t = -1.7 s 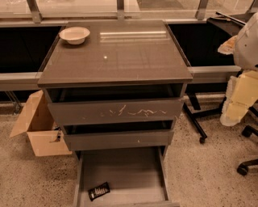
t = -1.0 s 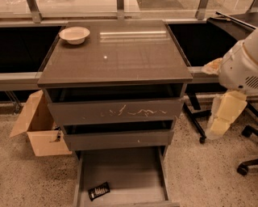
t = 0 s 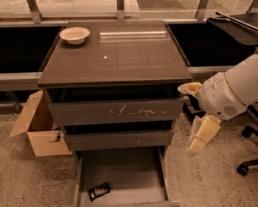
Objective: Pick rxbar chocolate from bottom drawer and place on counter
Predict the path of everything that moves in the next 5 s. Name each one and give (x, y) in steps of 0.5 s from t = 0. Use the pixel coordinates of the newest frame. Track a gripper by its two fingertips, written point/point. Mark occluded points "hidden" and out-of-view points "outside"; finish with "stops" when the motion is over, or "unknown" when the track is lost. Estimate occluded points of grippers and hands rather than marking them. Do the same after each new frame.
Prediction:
robot gripper: (178, 89)/(191, 154) (166, 102)/(181, 161) (154, 116)/(170, 169) (145, 125)/(159, 176) (137, 131)/(154, 179) (134, 140)/(154, 183) (131, 145)/(153, 187) (129, 150)/(150, 190) (124, 153)/(141, 192) (120, 156)/(133, 193) (119, 156)/(132, 193)

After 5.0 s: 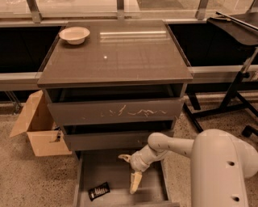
robot gripper: (119, 156)/(132, 193) (114, 158)/(126, 193) (110, 160)/(121, 193) (107, 161)/(117, 193) (105, 162)/(114, 193) (102, 164)/(111, 194) (100, 165)/(108, 195) (97, 167)/(104, 198) (96, 169)/(103, 199) (96, 169)/(102, 201) (95, 170)/(100, 199)

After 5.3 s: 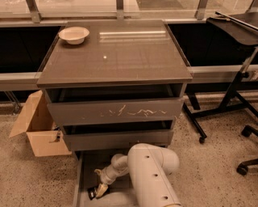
black rxbar chocolate bar: (98, 191) (100, 185) (104, 183) (107, 178) (110, 174) (112, 172) (112, 173) (103, 175) (89, 176) (87, 176) (85, 175)
robot gripper: (95, 171)/(98, 197) (94, 177)/(95, 191) (96, 178)/(98, 188) (100, 173)/(101, 183) (102, 169)/(105, 180) (104, 168)/(107, 178) (103, 170)/(107, 180) (94, 174)/(99, 184) (80, 177)/(87, 187) (79, 178)/(86, 187) (78, 178)/(85, 188)

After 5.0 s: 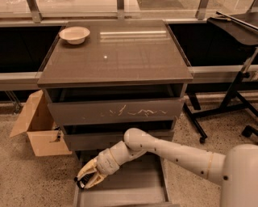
black rxbar chocolate bar: (85, 175) (84, 169) (85, 163) (85, 158) (85, 149) (92, 134) (98, 125) (107, 108) (117, 87) (127, 69) (133, 57)
robot gripper: (78, 178)/(85, 188) (77, 175)/(85, 184) (80, 169)/(89, 178) (80, 166)/(89, 174) (80, 158)/(90, 165) (87, 145)/(97, 152) (92, 136)/(102, 143) (102, 118)/(111, 126) (112, 97)/(121, 105) (122, 77)/(130, 86) (127, 63)/(135, 72)

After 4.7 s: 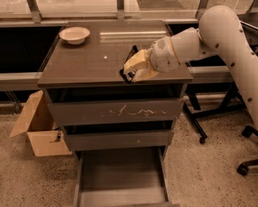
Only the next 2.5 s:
black rxbar chocolate bar: (130, 65) (134, 53) (136, 47) (137, 44) (136, 40) (135, 36)
robot gripper: (124, 72)/(133, 81) (128, 59)/(137, 68) (130, 53)/(138, 63) (131, 49)/(138, 60) (129, 45)/(137, 55) (128, 40)/(136, 50)

